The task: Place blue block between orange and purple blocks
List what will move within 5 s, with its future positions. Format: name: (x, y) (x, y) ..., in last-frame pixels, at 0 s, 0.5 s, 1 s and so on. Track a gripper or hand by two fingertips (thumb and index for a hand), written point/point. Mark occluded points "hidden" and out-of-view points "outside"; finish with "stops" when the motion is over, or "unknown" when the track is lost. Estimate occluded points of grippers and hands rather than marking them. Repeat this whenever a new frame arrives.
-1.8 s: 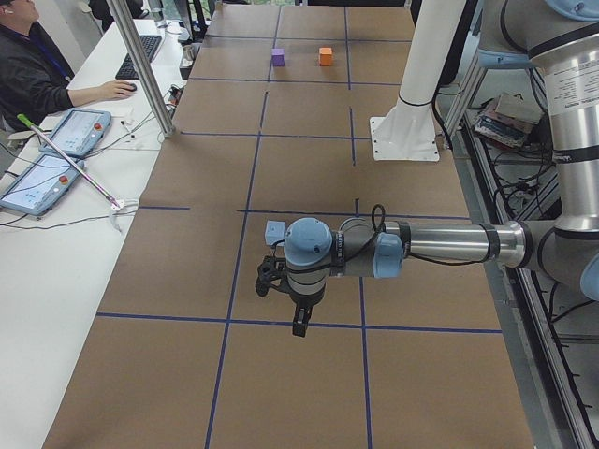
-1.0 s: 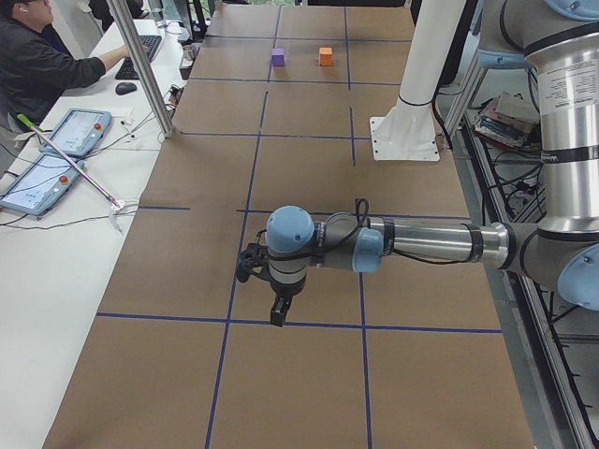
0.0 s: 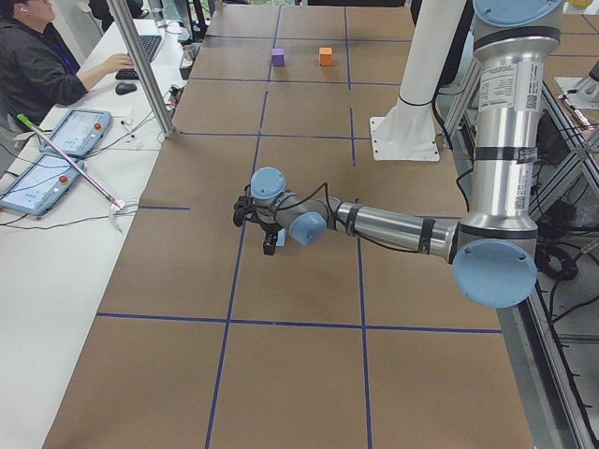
light blue block: (275, 233) (275, 233) (274, 228) (273, 221) (280, 176) (287, 136) (290, 135) (292, 134) (295, 133) hidden hidden
person's hand: (128, 59)/(137, 64) (126, 74)/(135, 75) (124, 71)/(133, 71) (123, 56)/(130, 56) outside outside outside outside outside outside outside
robot's left gripper: (272, 252)/(278, 227) (275, 240)/(279, 217) (277, 245)/(280, 224) (274, 233)/(277, 220) (276, 178)/(277, 167) (290, 143)/(289, 133) (295, 139)/(294, 128) (280, 139)/(280, 124) (266, 171)/(271, 154) (264, 202)/(272, 183) (265, 205)/(271, 184)
robot's right gripper: (300, 3)/outside (300, 3)/outside (300, 3)/outside (300, 3)/outside (300, 3)/outside (300, 3)/outside (300, 3)/outside (297, 4)/outside (289, 18)/(286, 10) (283, 45)/(281, 37) (290, 91)/(289, 80)

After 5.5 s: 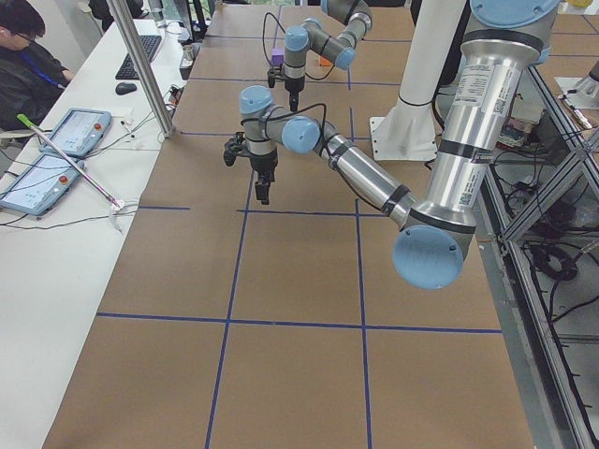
robot's left gripper: (266, 204)/(271, 183) (266, 203)/(271, 183) (266, 204)/(271, 183) (266, 204)/(271, 183) (267, 204)/(271, 183) (267, 203)/(272, 182) (267, 202)/(271, 181) (266, 203)/(272, 182) (260, 248)/(271, 224) (269, 310)/(280, 277) (284, 331)/(293, 297)
robot's right gripper: (293, 120)/(293, 106) (292, 135)/(292, 121) (295, 141)/(294, 127) (287, 123)/(288, 115) (283, 86)/(283, 79) (292, 60)/(291, 54) (299, 54)/(299, 47) (296, 46)/(296, 37) (295, 17)/(293, 7) (302, 4)/outside (305, 4)/outside

